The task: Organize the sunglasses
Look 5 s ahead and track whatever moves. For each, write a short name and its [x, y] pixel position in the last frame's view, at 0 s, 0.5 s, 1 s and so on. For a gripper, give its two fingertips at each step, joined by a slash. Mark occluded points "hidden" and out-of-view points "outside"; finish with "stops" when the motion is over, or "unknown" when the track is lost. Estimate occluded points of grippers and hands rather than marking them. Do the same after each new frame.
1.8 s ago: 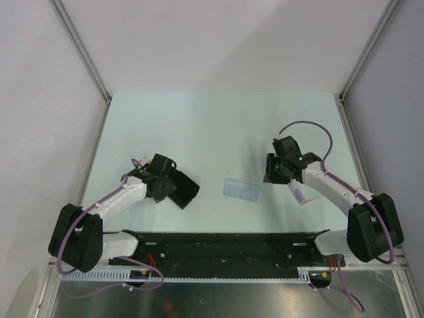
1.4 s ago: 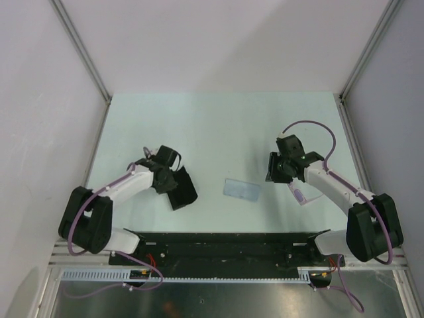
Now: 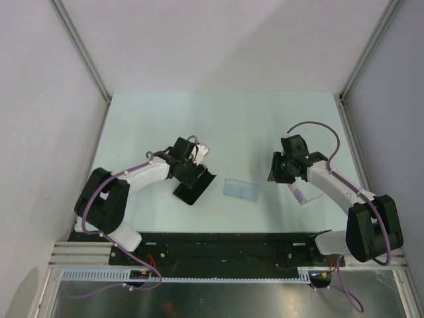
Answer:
robot's left gripper: [179, 171]/[192, 182] [169, 172]/[191, 171] [168, 207]/[181, 200] [169, 203]/[182, 196] [177, 197]/[182, 194] [179, 191]/[179, 191] [171, 189]/[181, 187] [188, 154]/[202, 151] [224, 171]/[234, 172] [223, 181]/[234, 181] [225, 183]/[234, 183]
robot's right gripper: [269, 179]/[276, 181] [269, 179]/[276, 181] [267, 180]/[275, 181] [267, 180]/[274, 182] [267, 180]/[274, 182] [267, 181]/[275, 182] [267, 181]/[275, 182] [265, 182]/[273, 184] [261, 186]/[270, 188] [259, 188]/[268, 190] [259, 188]/[268, 191]

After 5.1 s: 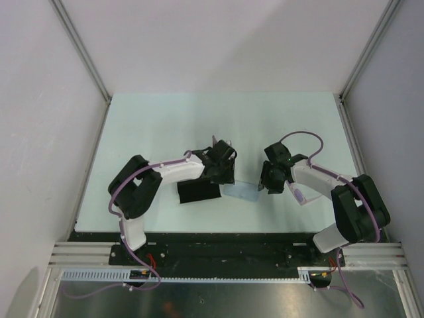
light blue cleaning cloth: [242, 190] [242, 190] [242, 190] [242, 190] [241, 190] [241, 190] [240, 189] [237, 187] [235, 185] [224, 184] [210, 186]
robot's left gripper: [223, 182]/[233, 182] [221, 183]/[229, 183] [224, 185]/[230, 185] [225, 186]/[229, 186] [226, 185]/[228, 186] [227, 185]/[227, 185] [227, 185]/[227, 185] [225, 185]/[225, 185] [225, 178]/[225, 178] [211, 181]/[211, 181] [193, 184]/[193, 184]
robot's right gripper: [259, 189]/[268, 192] [258, 189]/[267, 192] [258, 192]/[267, 195] [257, 191]/[265, 194] [256, 190]/[258, 191] [255, 190]/[255, 190] [255, 190]/[255, 190] [256, 188]/[256, 188] [249, 181]/[249, 181] [236, 175]/[236, 175] [224, 178]/[224, 178]

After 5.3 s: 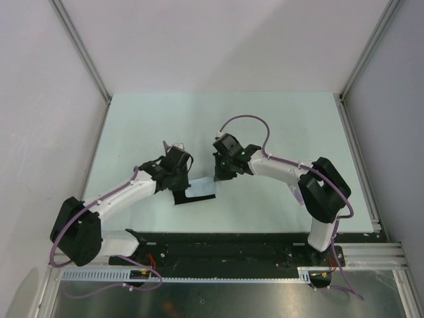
robot's left gripper: [186, 186]/[186, 186] [178, 189]/[178, 189] [176, 191]/[176, 191] [176, 190]/[176, 190] [176, 189]/[176, 189] [176, 186]/[176, 186] [177, 185]/[177, 185] [176, 185]/[180, 184] [179, 183]/[182, 182] stops
robot's right gripper: [216, 180]/[216, 180] [209, 183]/[209, 183] [210, 182]/[210, 182] [209, 183]/[209, 183] [209, 182]/[209, 182] [208, 181]/[209, 181] [204, 180]/[212, 179] [206, 179]/[212, 178] [205, 179]/[205, 179] [206, 180]/[206, 180] [211, 179]/[211, 179]

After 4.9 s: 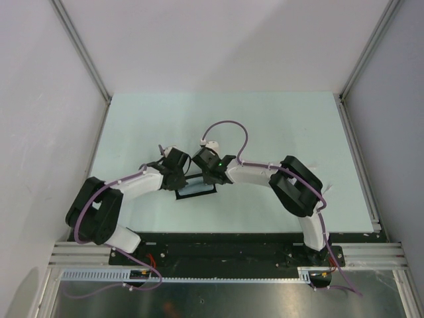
pink sunglasses with purple lenses: [300, 185] [300, 185] [300, 185] [300, 185] [300, 185] [300, 185] [299, 184] [291, 176] [270, 156] [252, 146] [241, 149]
robot's left gripper: [180, 185]/[181, 185] [179, 182]/[182, 182] [178, 170]/[186, 169] [170, 149]/[192, 147] [172, 143]/[195, 141] [175, 143]/[197, 141] [176, 142]/[198, 140] [176, 142]/[198, 140] [186, 134]/[206, 133] [205, 127]/[220, 131] [211, 140]/[211, 160]
robot's right gripper: [210, 179]/[210, 179] [210, 177]/[210, 177] [212, 157]/[218, 157] [259, 147]/[281, 154] [318, 171]/[331, 187] [314, 187]/[320, 198] [309, 193]/[312, 200] [309, 198]/[309, 198] [298, 171]/[298, 171] [269, 142]/[269, 142] [252, 133]/[252, 133]

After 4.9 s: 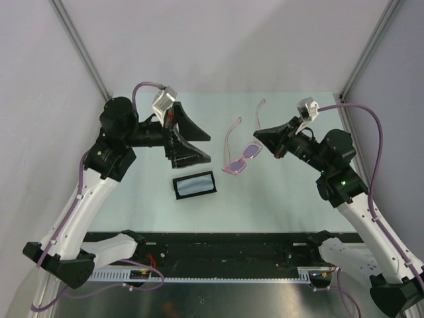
pink sunglasses with purple lenses: [242, 148] [229, 158] [228, 158] [228, 159] [232, 163] [232, 163] [229, 162] [229, 161] [229, 158] [231, 158] [233, 156]
robot's left gripper: [211, 138]/[212, 157] [221, 154]/[217, 169] [223, 159]/[220, 173] [226, 167]/[223, 174] [226, 152]/[222, 168] [235, 149]/[235, 152] [237, 155]/[237, 156] [231, 151]/[231, 152] [232, 157]/[231, 158] stops
robot's right gripper: [255, 132]/[255, 132] [236, 135]/[236, 135] [232, 132]/[232, 132] [232, 128]/[232, 128] [236, 130]/[236, 130] [241, 129]/[241, 129] [235, 130]/[235, 130] [236, 129]/[236, 129] [237, 125]/[237, 125] [236, 124]/[236, 124] [234, 131]/[251, 104]

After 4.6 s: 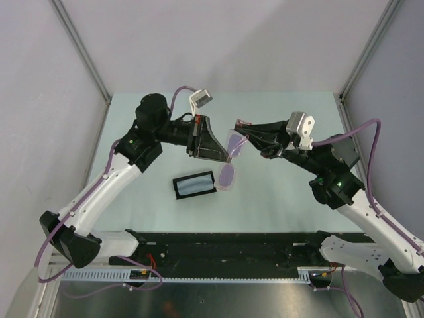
pink sunglasses with purple lenses: [231, 158] [233, 155] [236, 141] [235, 140] [232, 142] [231, 141] [231, 142] [231, 142] [229, 138] [220, 134] [204, 133]
robot's left gripper: [232, 160]/[232, 160] [233, 154]/[233, 154] [235, 141]/[235, 141] [235, 140]/[235, 140] [232, 143]/[232, 143] [230, 140]/[230, 140] [230, 146]/[230, 146] [230, 142]/[230, 142] [229, 139]/[229, 139] [221, 129]/[221, 129] [198, 129]/[198, 129]
robot's right gripper: [236, 124]/[236, 124] [238, 132]/[258, 104] [254, 132]/[276, 109] [230, 140]/[247, 120] [229, 137]/[246, 119] [258, 112]/[274, 102] [237, 118]/[245, 109] [231, 133]/[241, 124] [230, 135]/[242, 126] [224, 141]/[240, 124] [222, 149]/[230, 140]

